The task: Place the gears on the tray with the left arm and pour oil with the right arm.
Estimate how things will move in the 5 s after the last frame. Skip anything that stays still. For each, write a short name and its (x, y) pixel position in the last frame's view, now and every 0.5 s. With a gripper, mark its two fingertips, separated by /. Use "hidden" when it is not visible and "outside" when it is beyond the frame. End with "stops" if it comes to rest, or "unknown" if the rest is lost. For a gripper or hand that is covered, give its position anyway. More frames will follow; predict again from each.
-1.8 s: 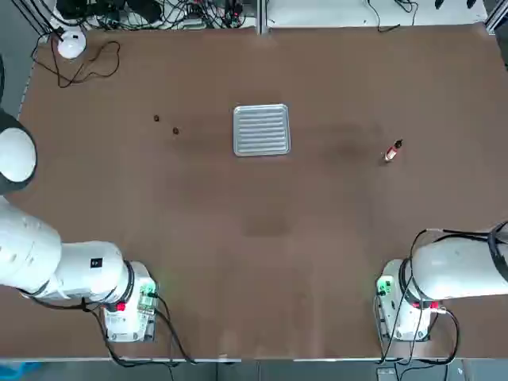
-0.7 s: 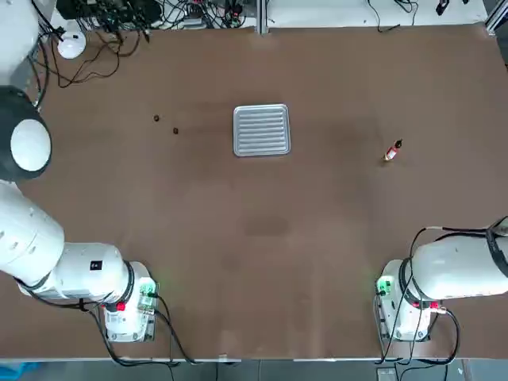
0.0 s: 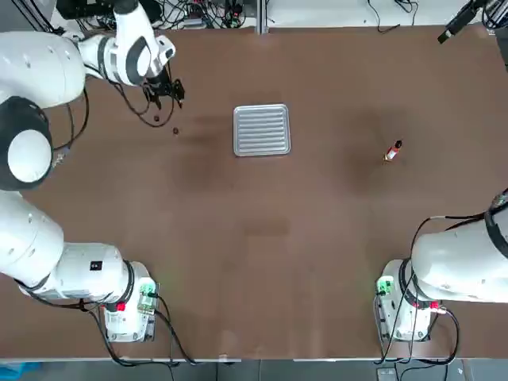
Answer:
small black gear: (175, 131) (175, 131) (175, 131) (175, 131) (175, 131) (182, 118) (206, 110) (242, 117) (252, 121) (262, 126) (264, 127)
left gripper: (160, 109)/(181, 107) (165, 122)/(182, 121) (169, 132)/(183, 132) (171, 133)/(181, 133) (173, 134)/(178, 133) (179, 120)/(185, 119) (203, 111)/(209, 110) (239, 118)/(244, 117) (249, 122)/(256, 121) (258, 126)/(267, 125) (231, 118)/(243, 115)
right gripper: (439, 39)/(442, 42) (432, 59)/(436, 71) (425, 79)/(428, 100) (416, 100)/(420, 124) (407, 119)/(413, 144) (400, 135)/(408, 159) (396, 140)/(404, 165) (392, 142)/(400, 166) (389, 145)/(396, 166) (386, 149)/(393, 166) (385, 151)/(391, 164)

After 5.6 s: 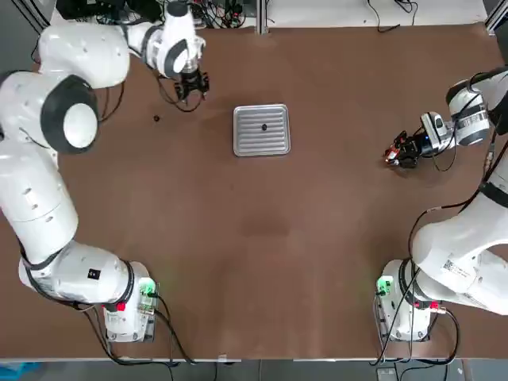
small black gear: (156, 118) (156, 118) (156, 118) (156, 118) (156, 118) (157, 114) (185, 94) (226, 91) (248, 111) (260, 124) (260, 124)
small oil bottle with red label: (393, 152) (389, 144) (386, 137) (374, 122) (357, 111) (341, 105) (332, 101) (327, 102) (325, 106) (319, 108) (308, 108)
left gripper: (187, 104)/(204, 99) (170, 111)/(185, 108) (153, 117)/(166, 116) (148, 120)/(159, 120) (152, 120)/(159, 120) (155, 116)/(160, 115) (182, 95)/(187, 94) (224, 93)/(230, 91) (245, 113)/(251, 112) (247, 114)/(255, 112) (219, 85)/(232, 79)
right gripper: (385, 154)/(388, 162) (382, 146)/(384, 154) (378, 137)/(380, 145) (367, 124)/(369, 132) (352, 113)/(353, 121) (337, 108)/(337, 116) (328, 104)/(328, 112) (324, 103)/(323, 112) (321, 108)/(321, 116) (316, 111)/(315, 119) (305, 111)/(304, 119)

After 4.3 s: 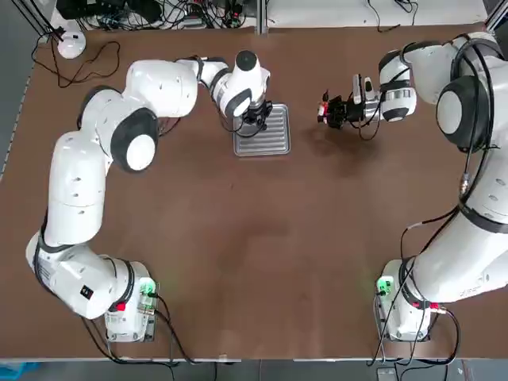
small oil bottle with red label: (323, 108) (312, 108) (302, 108) (291, 109) (277, 115) (269, 118) (264, 119) (259, 121) (255, 126) (253, 130) (252, 133)
left gripper: (258, 125)/(264, 125) (230, 96)/(241, 92) (202, 67)/(219, 59) (174, 38)/(196, 26) outside outside outside outside outside outside outside
right gripper: (320, 110)/(319, 119) (309, 111)/(308, 119) (298, 111)/(297, 119) (287, 112)/(286, 119) (273, 118)/(271, 125) (264, 122)/(262, 129) (258, 124)/(256, 130) (253, 125)/(251, 132) (249, 133)/(246, 139) stops

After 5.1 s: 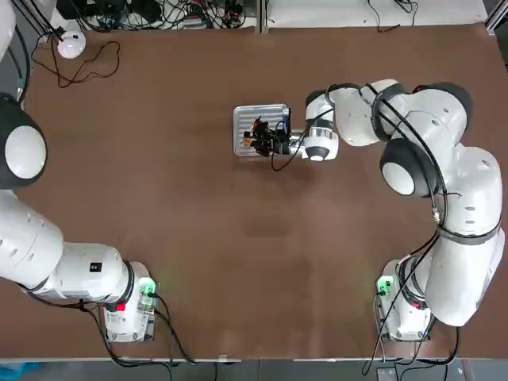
small oil bottle with red label: (252, 133) (251, 129) (251, 127) (252, 125) (257, 117) (259, 109) (265, 109) (274, 112) (289, 113) (316, 115) (346, 124)
right gripper: (246, 133)/(245, 142) (247, 125)/(246, 136) (247, 120)/(248, 133) (248, 121)/(248, 132) (251, 121)/(249, 126) (255, 115)/(252, 121) (261, 113)/(259, 120) (271, 115)/(268, 122) (286, 115)/(284, 122) (311, 118)/(310, 125) (341, 126)/(341, 134)

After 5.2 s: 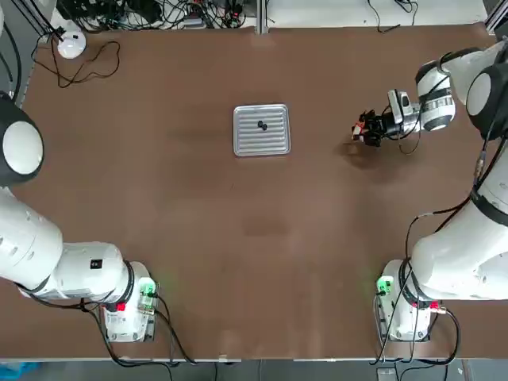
small oil bottle with red label: (359, 127) (381, 131) (389, 142) (389, 147) stops
right gripper: (353, 129)/(353, 137) (375, 133)/(376, 141) (383, 142)/(384, 150) (383, 146)/(384, 154) (383, 146)/(386, 155) (382, 144)/(387, 158) (382, 139)/(389, 160) (382, 136)/(389, 159) (385, 126)/(393, 148) (391, 111)/(399, 131) (396, 96)/(405, 113)

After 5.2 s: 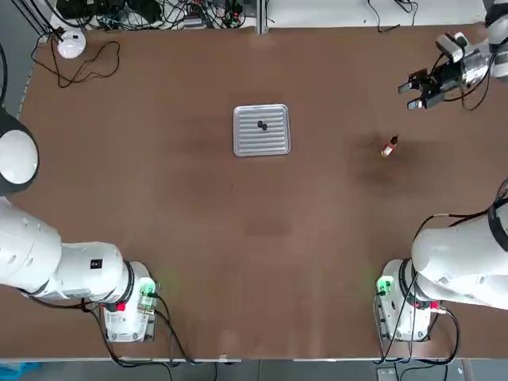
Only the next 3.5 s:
right gripper: (398, 90)/(408, 106) (396, 64)/(402, 74) (394, 39)/(397, 42) (395, 27)/(413, 27) (406, 13)/(430, 15) (420, 3)/(448, 6) (435, 7)/(466, 9) (437, 18)/(468, 21)

